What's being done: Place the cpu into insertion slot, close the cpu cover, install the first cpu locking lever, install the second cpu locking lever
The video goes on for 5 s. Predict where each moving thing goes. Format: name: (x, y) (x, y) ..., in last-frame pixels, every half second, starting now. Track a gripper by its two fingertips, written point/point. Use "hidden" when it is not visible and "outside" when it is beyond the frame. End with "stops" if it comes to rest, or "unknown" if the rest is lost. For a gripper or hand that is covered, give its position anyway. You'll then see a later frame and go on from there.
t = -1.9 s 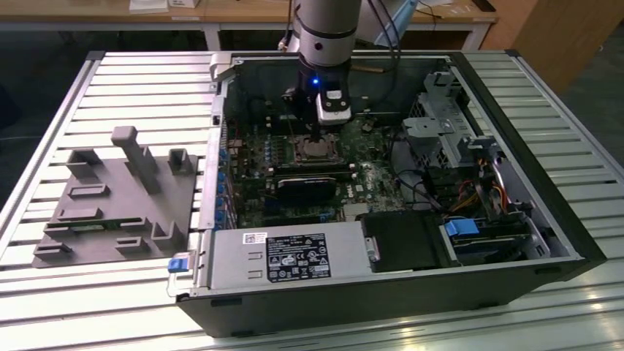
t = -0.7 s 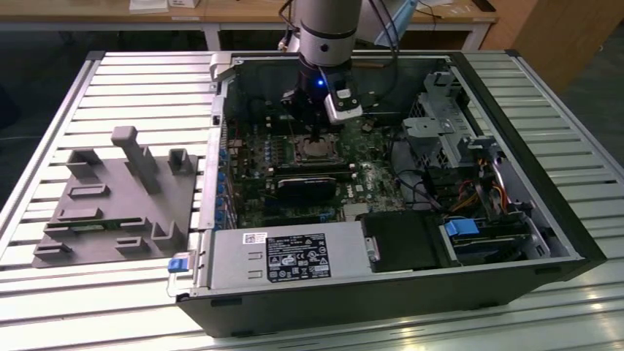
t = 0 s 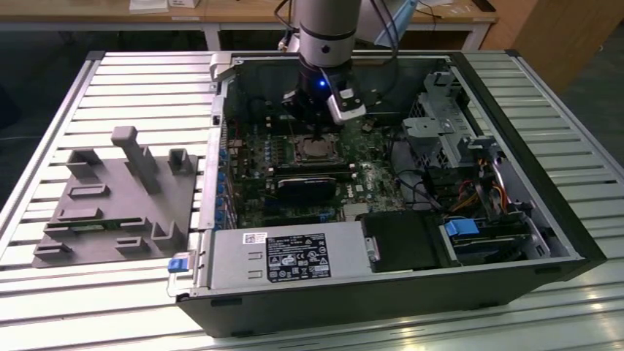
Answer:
gripper: (317, 141)/(317, 141) (319, 141)/(319, 141) (319, 141)/(319, 141) (319, 141)/(319, 141) (319, 141)/(318, 141) (319, 138)/(319, 138) (320, 132)/(319, 132) (320, 131)/(319, 130) (316, 131)/(316, 131) (307, 131)/(307, 131) (298, 132)/(298, 132)

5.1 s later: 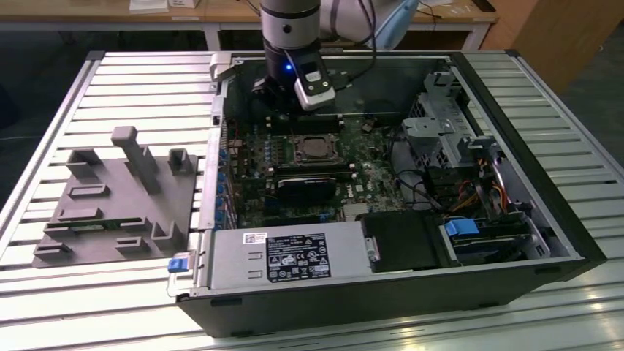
thin metal cpu locking lever: (291, 128) (291, 128) (291, 128) (291, 128) (291, 128) (292, 127) (297, 126) (310, 128) stops
gripper: (296, 132)/(296, 132) (288, 132)/(288, 132) (283, 129)/(283, 128) (280, 122)/(280, 122) (280, 119)/(280, 119) (285, 119)/(285, 119) (294, 119)/(294, 119) (304, 118)/(303, 118) (309, 118)/(309, 118) stops

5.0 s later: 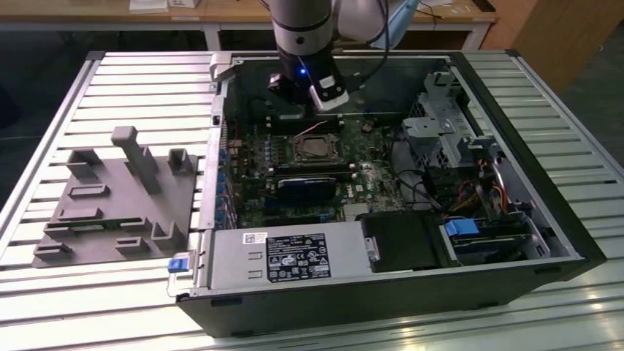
gripper: (311, 118)/(311, 118) (313, 119)/(313, 119) (314, 121)/(314, 121) (314, 123)/(314, 123) (314, 125)/(314, 125) (317, 126)/(316, 126) stops

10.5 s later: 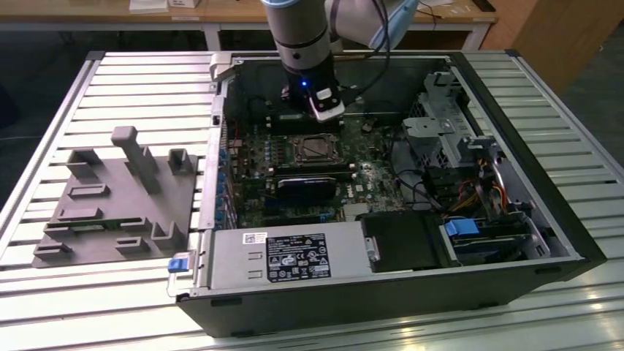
gripper: (323, 126)/(322, 126) (322, 130)/(322, 130) (320, 135)/(319, 135) (316, 138)/(316, 138) stops

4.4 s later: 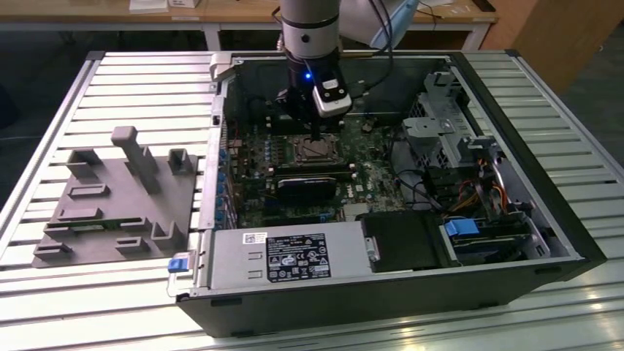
gripper: (317, 141)/(317, 141) (317, 141)/(317, 141) (317, 141)/(317, 141) (317, 142)/(317, 142) (318, 144)/(317, 144) (318, 147)/(318, 147) (319, 149)/(318, 149) (319, 152)/(319, 152) (320, 154)/(319, 154) (319, 155)/(319, 155) (313, 156)/(313, 156)

